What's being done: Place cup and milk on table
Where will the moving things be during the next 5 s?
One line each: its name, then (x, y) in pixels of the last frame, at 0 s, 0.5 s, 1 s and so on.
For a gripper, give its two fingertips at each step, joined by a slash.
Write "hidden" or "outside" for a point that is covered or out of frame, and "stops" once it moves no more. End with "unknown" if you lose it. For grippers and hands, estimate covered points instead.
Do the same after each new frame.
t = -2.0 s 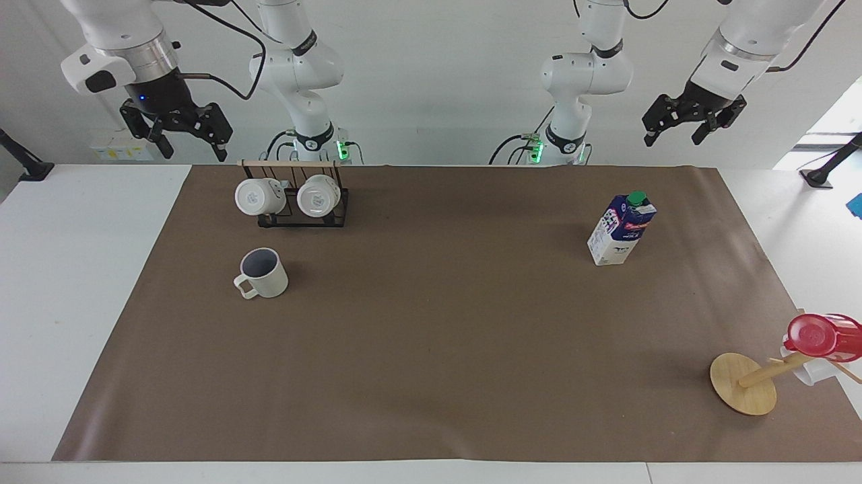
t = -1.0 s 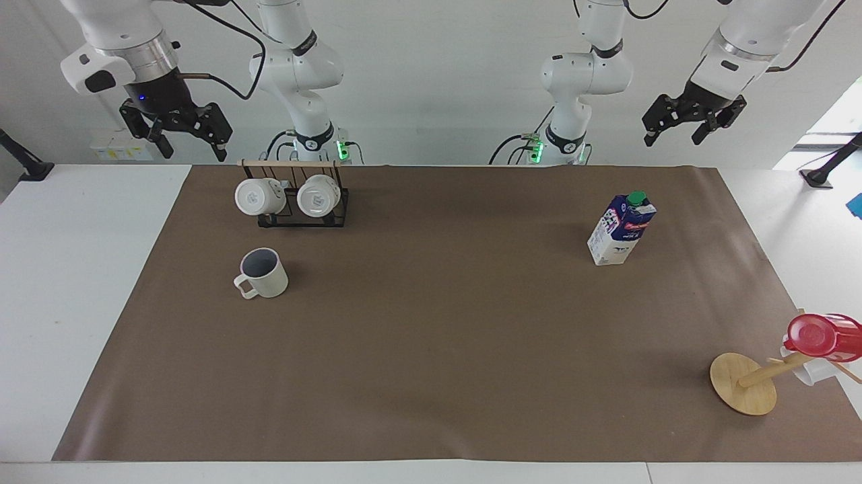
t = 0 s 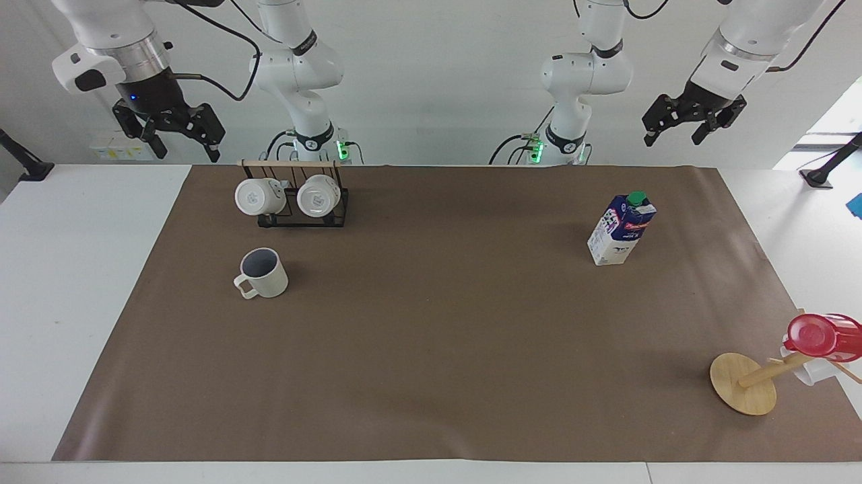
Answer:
white mug with dark interior: (263, 273) (263, 273) (263, 273) (263, 273) (263, 273) (263, 273) (262, 273) (259, 276) (253, 283) (283, 277) (344, 263)
robot's right gripper: (164, 155)/(214, 158) (171, 166)/(220, 169) (197, 191)/(244, 192) (235, 241)/(276, 247) (258, 258)/(294, 267) (252, 264)/(286, 274) (257, 269)/(286, 279) (273, 277)/(276, 278) (271, 285)/(273, 286) (301, 278)/(302, 278) (364, 263)/(365, 264)

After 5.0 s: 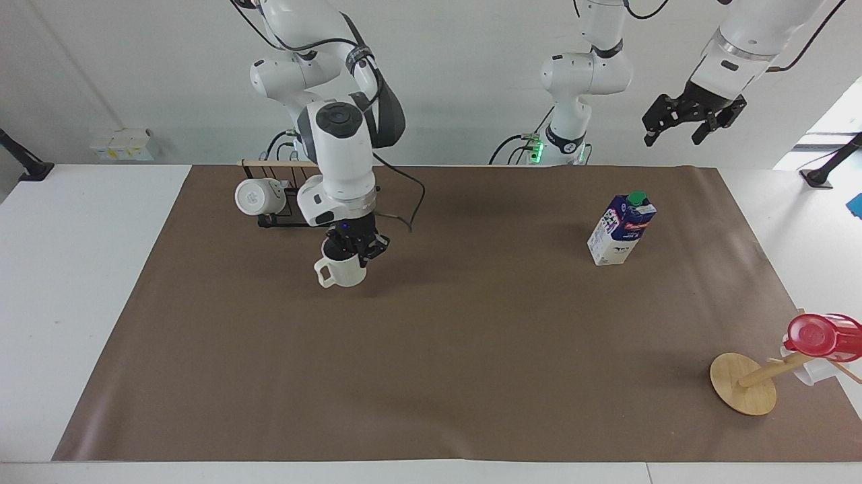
white mug with dark interior: (342, 263) (391, 259) (417, 264) (425, 268) stops
blue and white milk carton: (621, 230) (621, 230) (621, 230) (621, 230) (621, 230) (621, 230) (621, 230) (621, 230) (623, 231) (596, 229) (540, 234)
robot's left gripper: (651, 143)/(695, 140) (651, 143)/(695, 140) (651, 143)/(695, 140) (657, 142)/(701, 140) (641, 173)/(683, 170) (621, 199)/(660, 198) (618, 206)/(656, 206) (616, 212)/(652, 212) (622, 215)/(644, 215) (606, 209)/(627, 208) (537, 214)/(559, 212)
robot's right gripper: (362, 264)/(364, 264) (411, 261)/(412, 262) (440, 268)/(441, 268) (445, 271)/(447, 272) (445, 274)/(447, 275) (443, 274)/(450, 276) (430, 266)/(465, 275) (411, 252)/(451, 260) (338, 239)/(381, 245) (267, 217)/(311, 224) (231, 212)/(272, 222)

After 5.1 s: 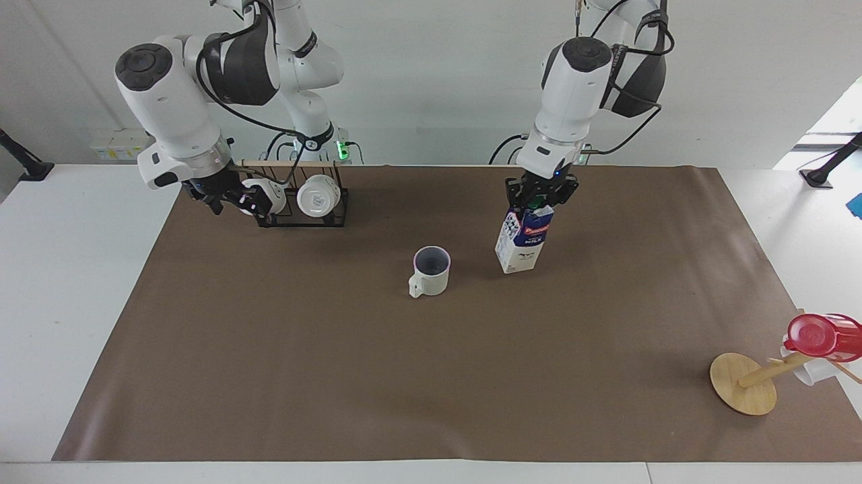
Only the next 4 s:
blue and white milk carton: (524, 235) (502, 248) (490, 257) stops
robot's left gripper: (521, 218)/(543, 216) (483, 242)/(505, 240) (483, 244)/(506, 242) (478, 243)/(513, 240) (486, 227)/(526, 224) (567, 183)/(612, 181) (638, 163)/(684, 160) (664, 156)/(711, 154) (659, 151)/(707, 151)
robot's right gripper: (221, 211)/(262, 221) (175, 207)/(219, 212) (154, 170)/(204, 175) (170, 156)/(220, 160) (176, 158)/(227, 159) stops

